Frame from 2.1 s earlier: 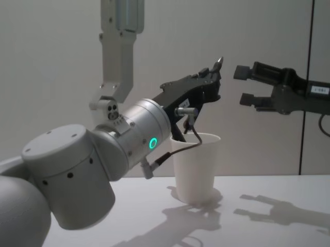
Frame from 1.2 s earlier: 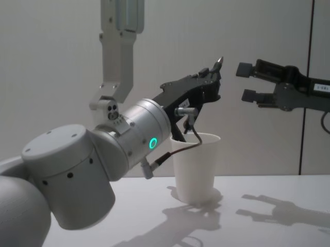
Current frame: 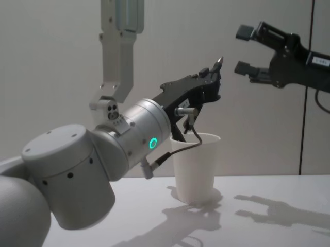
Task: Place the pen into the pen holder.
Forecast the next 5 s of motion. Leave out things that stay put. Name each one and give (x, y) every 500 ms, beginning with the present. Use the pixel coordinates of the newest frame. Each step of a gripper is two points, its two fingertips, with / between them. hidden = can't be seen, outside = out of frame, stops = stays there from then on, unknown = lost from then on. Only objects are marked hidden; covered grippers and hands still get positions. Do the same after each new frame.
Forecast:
right gripper: (239, 32)/(237, 67) (237, 20)/(234, 61) (226, 29)/(224, 69) (217, 38)/(216, 77) (213, 44)/(214, 82) (211, 45)/(213, 83) (210, 45)/(213, 81) (210, 49)/(213, 77) (211, 55)/(213, 71) (212, 59)/(214, 67) (212, 59)/(214, 67)

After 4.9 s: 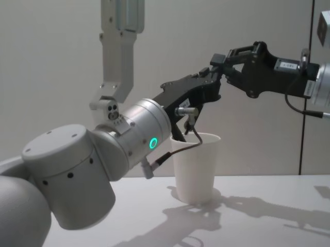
black pen with silver tip: (204, 96) (204, 96) (204, 96) (203, 96) (203, 96) (208, 90) (225, 72) (243, 54) (232, 63) (221, 72) (210, 86)
left gripper: (207, 72)/(217, 74) (207, 72)/(217, 74) (207, 72)/(217, 74) (199, 72)/(225, 72) (193, 73)/(232, 70) (190, 74)/(236, 70) stops
right gripper: (212, 59)/(214, 67) (212, 59)/(214, 67) (212, 59)/(214, 67) (212, 59)/(214, 67) (212, 59)/(214, 67) (218, 53)/(219, 61) (236, 33)/(238, 42) (254, 15)/(256, 23) (240, 24)/(243, 31) (226, 33)/(229, 38) (212, 49)/(215, 52)

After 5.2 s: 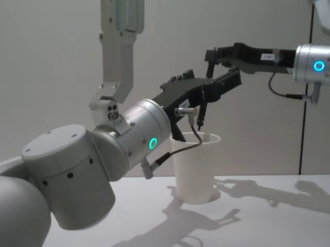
black pen with silver tip: (206, 92) (200, 105) hidden hidden hidden hidden hidden hidden hidden hidden hidden
left gripper: (190, 74)/(236, 70) (190, 74)/(236, 70) (190, 74)/(236, 70) (190, 74)/(236, 70) (190, 74)/(236, 70) (190, 74)/(236, 70) (190, 74)/(236, 70) (190, 74)/(236, 70) (180, 78)/(226, 77) (155, 91)/(202, 96) (130, 103)/(178, 115)
right gripper: (206, 56)/(210, 58) (200, 68)/(203, 69) (194, 68)/(201, 77) (190, 68)/(200, 83) (189, 68)/(200, 84) (191, 67)/(201, 83) (200, 64)/(209, 79) (209, 60)/(217, 75) (215, 65)/(226, 78) (219, 83)/(237, 90) (223, 101)/(248, 103)

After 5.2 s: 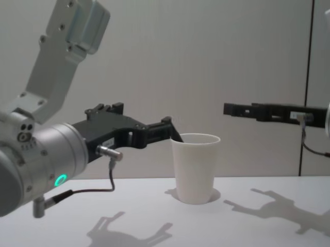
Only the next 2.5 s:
right gripper: (224, 109)/(252, 108) (235, 121)/(267, 117) (246, 133)/(282, 127) (263, 136)/(305, 129) (278, 136)/(324, 130) (283, 136)/(329, 130)

